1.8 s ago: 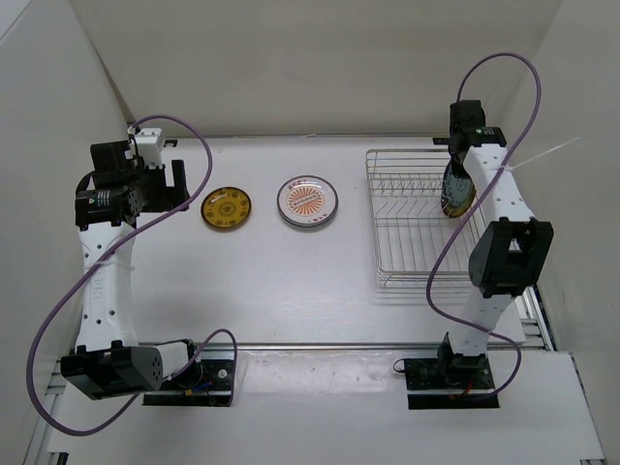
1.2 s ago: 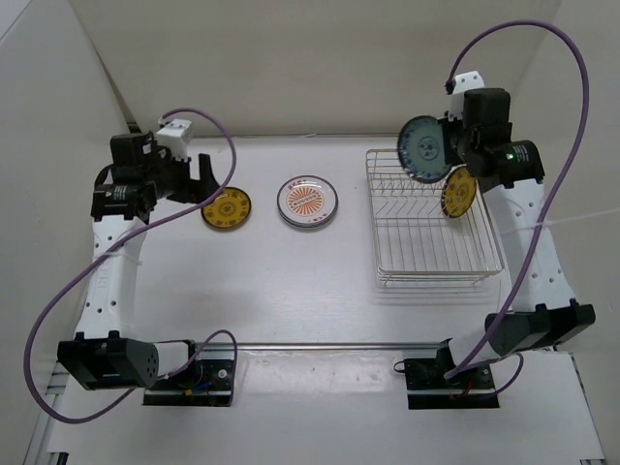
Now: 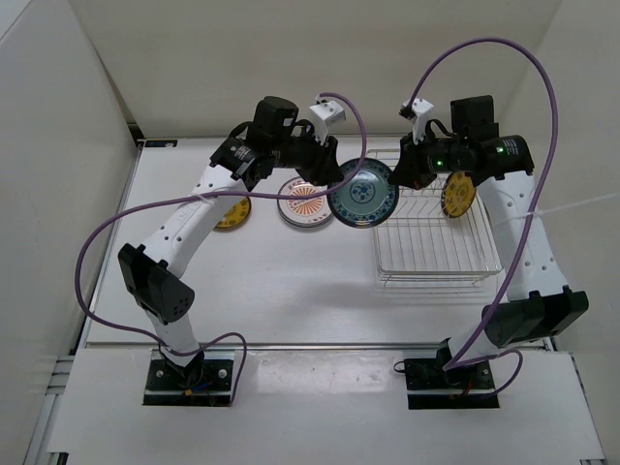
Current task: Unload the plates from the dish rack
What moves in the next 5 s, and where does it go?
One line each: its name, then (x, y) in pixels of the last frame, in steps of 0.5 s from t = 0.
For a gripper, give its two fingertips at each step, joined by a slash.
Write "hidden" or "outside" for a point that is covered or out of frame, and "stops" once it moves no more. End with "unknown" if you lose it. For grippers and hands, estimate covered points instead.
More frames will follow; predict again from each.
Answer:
blue patterned plate: (363, 193) (355, 195) (256, 181) (224, 190) (226, 198) (222, 193) (223, 203) (229, 204) stops
robot's left gripper: (337, 170)/(344, 177) (336, 176)/(336, 176) (213, 179)/(213, 179) (202, 194)/(202, 193) (204, 203)/(204, 203) (201, 199)/(201, 199) (201, 206)/(204, 204) (200, 206)/(215, 196) (164, 177)/(193, 169) (148, 195)/(182, 191) (149, 198)/(183, 194)
robot's right gripper: (389, 179)/(389, 179) (379, 186)/(398, 173) (396, 183)/(426, 174) (389, 189)/(419, 178) (389, 193)/(419, 181) (388, 193)/(418, 181) (388, 195)/(417, 183) (388, 196)/(417, 184) (436, 187)/(471, 181) (454, 182)/(487, 179) (450, 188)/(475, 187)

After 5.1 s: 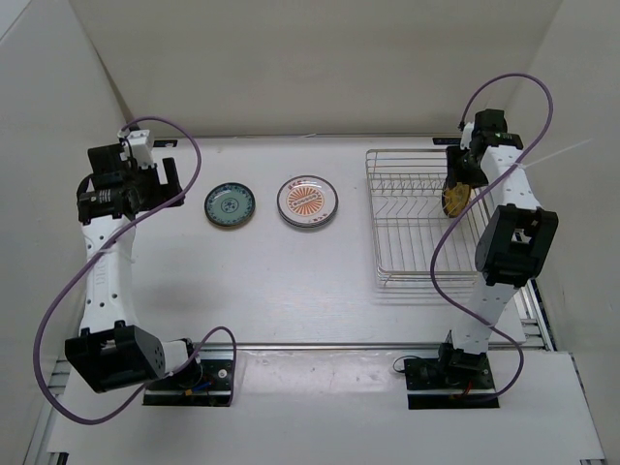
yellow patterned plate: (456, 194) (457, 190) (463, 187) (479, 165) (416, 163) (387, 183) (378, 187) (380, 190) (309, 185) (221, 177) (227, 187)
robot's left gripper: (150, 198)/(183, 194) (152, 198)/(185, 195) (155, 201)/(188, 197) (161, 209)/(193, 206) (241, 182)/(266, 194) (323, 174)/(345, 189) (347, 169)/(356, 173) (358, 177)/(359, 177) (267, 167)/(267, 167) (199, 181)/(200, 181) (205, 191)/(206, 191)
robot's right gripper: (452, 188)/(473, 187) (469, 187)/(472, 187) (481, 185)/(482, 185) (502, 162)/(502, 162) (440, 162)/(440, 162) (411, 179)/(411, 179) (402, 183)/(402, 183) (402, 185)/(404, 185) (402, 189)/(432, 184) (406, 190)/(438, 184) (408, 192)/(441, 185)

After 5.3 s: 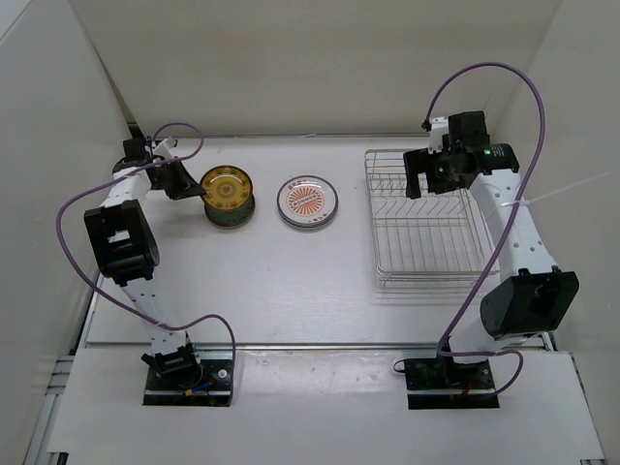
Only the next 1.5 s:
yellow patterned plate: (226, 188) (226, 198) stops
robot's left gripper: (204, 192)/(205, 192) (205, 201)/(206, 201) (204, 205)/(208, 201) (189, 190)/(210, 182)

